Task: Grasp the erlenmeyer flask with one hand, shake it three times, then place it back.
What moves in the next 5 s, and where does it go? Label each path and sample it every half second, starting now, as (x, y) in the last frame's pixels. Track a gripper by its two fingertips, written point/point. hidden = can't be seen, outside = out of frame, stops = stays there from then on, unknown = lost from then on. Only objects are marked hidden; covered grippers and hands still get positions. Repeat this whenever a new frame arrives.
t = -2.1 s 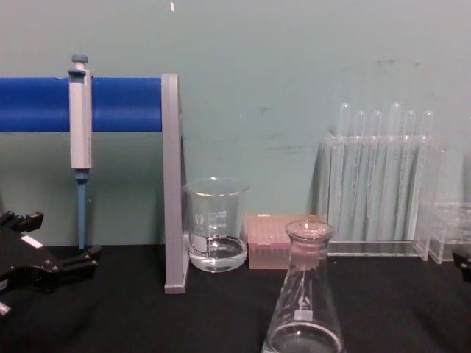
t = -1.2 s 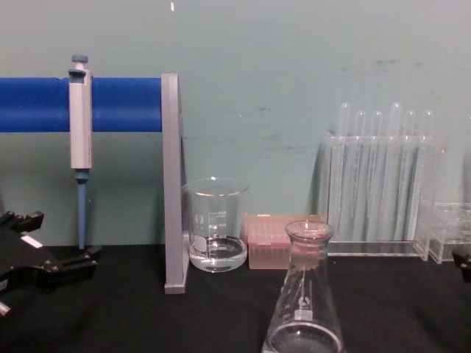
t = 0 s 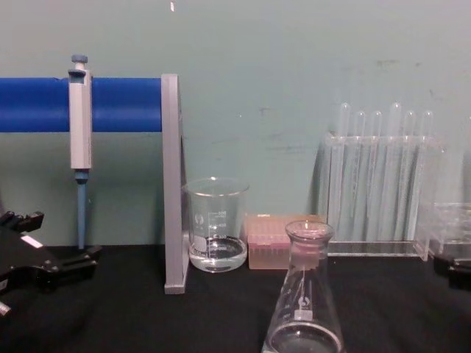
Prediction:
glass erlenmeyer flask: (305, 303) (305, 303) (305, 303) (305, 303) (305, 303) (305, 303) (305, 303) (305, 303) (306, 302) (313, 288) (328, 241)
robot's right gripper: (440, 260)/outside (405, 282)/(446, 253) (359, 289)/(394, 256) (313, 275)/(350, 244) (285, 272)/(324, 242) (270, 272)/(309, 243) (267, 271)/(307, 242) (270, 269)/(305, 243) (278, 262)/(297, 248) (286, 249)/(305, 237) (305, 189)/(325, 180)

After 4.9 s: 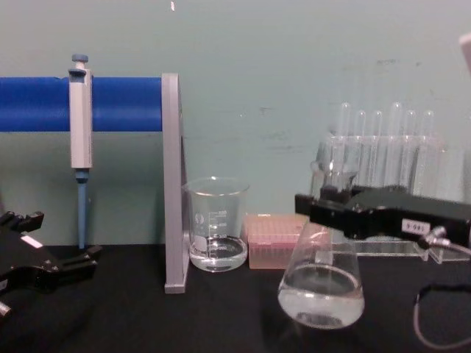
glass erlenmeyer flask: (324, 250) (343, 206) (348, 197) (329, 204) (296, 217) (263, 230) (300, 210) (354, 191) (380, 187) (355, 196) (297, 211)
robot's right gripper: (300, 201)/(320, 192) (322, 152)/(343, 145) (331, 145)/(353, 138) (300, 151)/(322, 143) (244, 165)/(266, 156) (221, 174)/(243, 163) (265, 155)/(286, 146) (337, 141)/(360, 134) (366, 138)/(390, 132) (339, 145)/(362, 139) (274, 158)/(297, 150)

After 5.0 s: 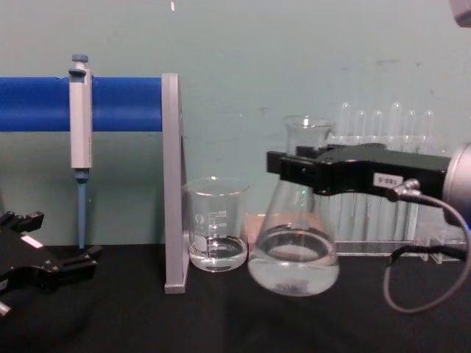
glass erlenmeyer flask: (297, 211) (249, 233) (255, 234) (313, 208) (355, 192) (360, 190) (327, 207) (305, 228) (301, 251) (299, 269) (296, 285)
robot's right gripper: (274, 158)/(297, 150) (218, 175)/(242, 165) (221, 177)/(244, 166) (289, 154)/(311, 147) (337, 141)/(360, 135) (343, 141)/(367, 135) (301, 155)/(324, 148) (276, 175)/(299, 166) (276, 199)/(297, 190) (272, 219)/(293, 209) (267, 236)/(288, 226)

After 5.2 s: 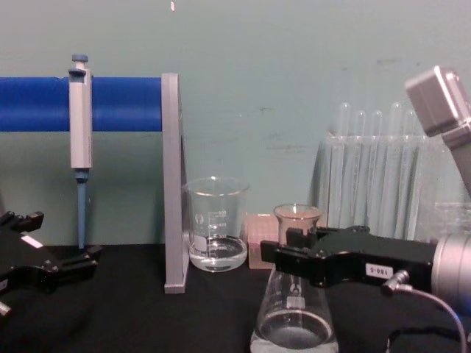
glass erlenmeyer flask: (294, 291) (294, 301) (294, 304) (297, 306) stops
robot's right gripper: (266, 244)/(286, 233) (263, 260)/(284, 248) (264, 261)/(284, 249) (258, 264)/(290, 246) (252, 269)/(297, 243) (276, 275)/(318, 245) (318, 268)/(359, 237) (360, 234)/(408, 213) (365, 236)/(417, 219) stops

